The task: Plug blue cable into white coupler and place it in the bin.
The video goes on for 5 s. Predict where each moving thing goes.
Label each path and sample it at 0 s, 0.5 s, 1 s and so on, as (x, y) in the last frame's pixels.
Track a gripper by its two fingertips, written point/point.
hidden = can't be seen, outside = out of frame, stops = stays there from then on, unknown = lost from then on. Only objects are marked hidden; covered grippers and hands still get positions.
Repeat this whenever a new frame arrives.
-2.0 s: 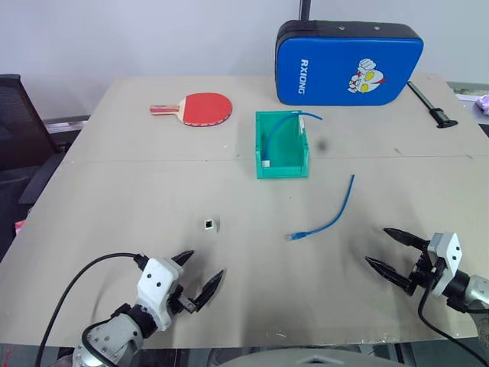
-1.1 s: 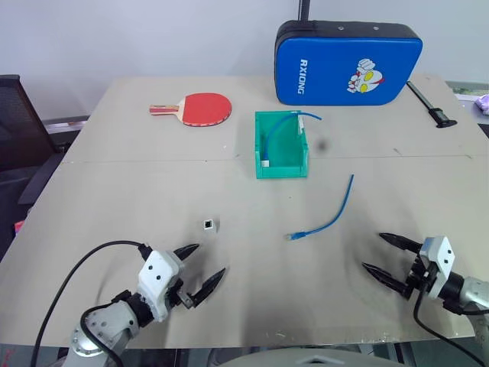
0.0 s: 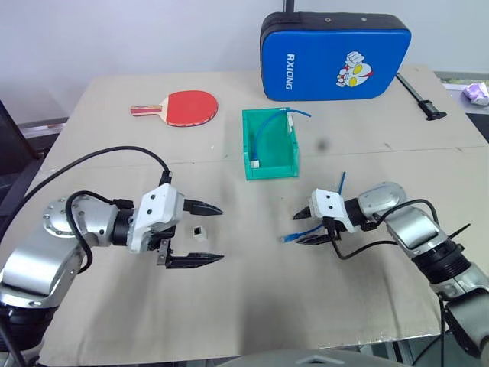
blue network cable: (324, 218) (319, 210) (304, 194) (303, 194) (304, 194) (309, 188) (317, 173) (325, 159) (341, 147) (354, 139) (347, 145)
left gripper: (223, 213)/(225, 256) (217, 212)/(219, 254) (231, 189)/(235, 226) (254, 200)/(254, 230) (262, 198)/(261, 215) (269, 197)/(270, 201) (282, 188)/(283, 192) (295, 179)/(297, 182) (291, 174)/(297, 182) (267, 170)/(282, 192) (201, 214)/(233, 224)
right gripper: (293, 218)/(296, 242) (282, 224)/(283, 229) (270, 184)/(272, 213) (333, 204)/(318, 234) (342, 205)/(323, 235) (339, 198)/(321, 224) (323, 182)/(311, 199) (307, 167)/(301, 174) (307, 157)/(303, 161) (321, 148)/(317, 152) (310, 160)/(306, 165)

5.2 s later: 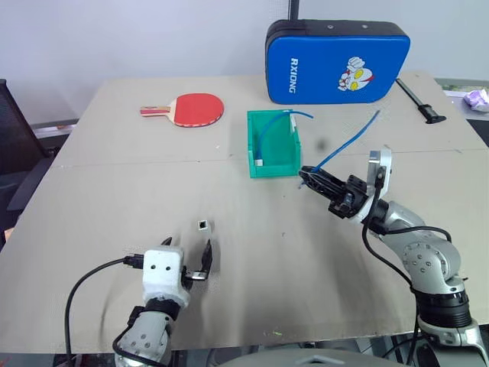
blue network cable: (342, 148) (345, 145) (346, 144) (329, 128) (304, 103) (297, 104) (292, 110) (286, 116) (282, 121) (277, 95) (272, 70)
white coupler: (204, 227) (200, 227) (197, 228) (218, 207) (250, 173) (255, 168) (254, 171) (258, 177) (263, 183) (257, 161) (251, 138)
left gripper: (171, 237)/(209, 239) (183, 232)/(209, 231) (191, 228)/(205, 224) (212, 206)/(225, 204) (245, 172)/(257, 172) (250, 166)/(262, 167) (250, 169)/(261, 170) (253, 175)/(264, 177) (258, 181)/(269, 184) (230, 159)/(246, 166) (203, 137)/(224, 147)
right gripper: (303, 167)/(299, 173) (305, 163)/(301, 169) (307, 161)/(302, 167) (287, 153)/(283, 160) (257, 140)/(252, 147) (251, 143)/(247, 150) (250, 152)/(246, 159) (254, 160)/(251, 168) (261, 168)/(258, 175) (254, 142)/(251, 148) (247, 116)/(244, 122)

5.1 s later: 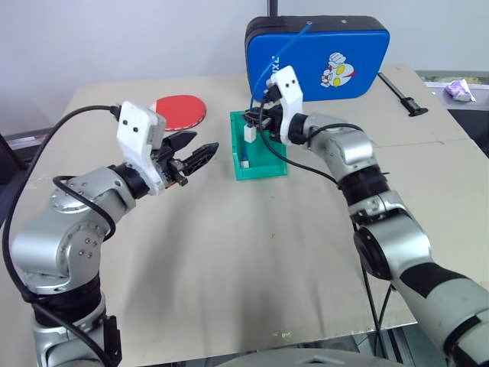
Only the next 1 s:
blue network cable: (271, 65) (270, 97) (270, 115)
white coupler: (250, 134) (253, 150) (254, 161)
left gripper: (197, 133)/(219, 143) (191, 142)/(222, 158) (193, 162)/(225, 177)
right gripper: (246, 111)/(242, 116) (281, 112)/(267, 125) (320, 144)/(304, 166)

